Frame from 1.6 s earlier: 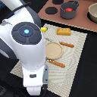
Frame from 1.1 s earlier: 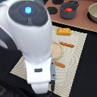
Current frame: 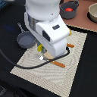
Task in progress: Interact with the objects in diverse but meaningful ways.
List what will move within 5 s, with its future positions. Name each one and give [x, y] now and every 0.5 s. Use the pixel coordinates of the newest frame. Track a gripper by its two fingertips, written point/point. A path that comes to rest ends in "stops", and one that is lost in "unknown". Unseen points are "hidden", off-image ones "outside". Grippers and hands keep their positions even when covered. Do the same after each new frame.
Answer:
yellow cheese wedge: [41, 47] [39, 40] [38, 33] [36, 32] [32, 34] [28, 36] [26, 37] [24, 37] [24, 37] [26, 39] [28, 41]
gripper: [44, 49]/[41, 45] [41, 41]/[38, 38] [40, 35]/[36, 32] [38, 33]/[34, 31] [35, 35]/[31, 33] [31, 37]/[27, 35] [27, 38]/[23, 36] [27, 38]/[24, 36] [27, 38]/[24, 36] [27, 39]/[23, 37] [30, 40]/[19, 35]

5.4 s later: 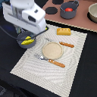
gripper: [32, 37]/[20, 31] [30, 32]/[18, 25] [27, 33]/[19, 24] [25, 34]/[22, 24] [21, 35]/[23, 25] [14, 39]/[22, 29] [10, 42]/[19, 33] [6, 41]/[17, 34] [4, 40]/[18, 35] [5, 39]/[19, 34] [6, 38]/[19, 34]

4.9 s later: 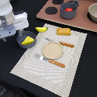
yellow cheese wedge: [28, 41] [28, 41] [28, 41] [28, 41] [28, 41] [28, 41] [28, 41] [28, 40] [29, 37] [31, 26] [37, 15]
gray frying pan: [26, 39] [26, 39] [26, 39] [26, 39] [26, 39] [27, 39] [27, 39] [26, 38] [27, 36] [29, 26] [34, 15]
gripper: [6, 38]/[19, 34] [6, 39]/[20, 34] [7, 40]/[20, 36] [7, 41]/[20, 37] [8, 43]/[20, 39] [9, 43]/[21, 39] [13, 42]/[20, 40] [17, 41]/[18, 41] [18, 40]/[18, 40] [19, 29]/[19, 29] [26, 18]/[26, 18]

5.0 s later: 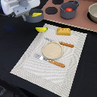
yellow cheese wedge: [37, 15] [42, 7] [44, 5] [47, 2] [49, 1] [52, 2] [53, 3] [53, 4] [52, 6] [54, 7] [54, 6]
gray frying pan: [34, 15] [39, 8] [42, 6] [45, 4] [48, 3] [50, 4] [51, 5] [50, 6] [50, 7] [51, 7] [52, 7]
gripper: [26, 18]/[26, 18] [32, 11]/[32, 11] [37, 8]/[37, 8] [41, 6]/[41, 6] [43, 5]/[43, 5] [45, 6]/[45, 6] [48, 8]/[48, 8] [47, 9]/[48, 9] [48, 10]/[48, 10] [50, 11]/[50, 11] [49, 12]/[50, 9]

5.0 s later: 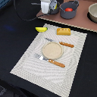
gripper: [49, 12]/[50, 9] [50, 8]/[52, 2] outside outside outside outside [45, 8]/[48, 1] [41, 16]/[46, 9] [40, 22]/[45, 14] [40, 27]/[44, 19] [39, 33]/[44, 25]

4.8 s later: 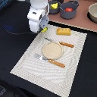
yellow toy banana: [42, 30] [41, 31] [40, 32] [41, 30] [37, 28] [35, 37] [35, 50] [37, 63] [38, 69] stops
gripper: [39, 31]/[44, 23] [39, 33]/[42, 28] [39, 33]/[41, 31] [40, 30]/[41, 28] [35, 28]/[36, 26] [31, 37]/[33, 35] [33, 50]/[35, 47] [34, 63]/[36, 60] [34, 69]/[37, 66] [32, 71]/[38, 64] [31, 73]/[42, 60]

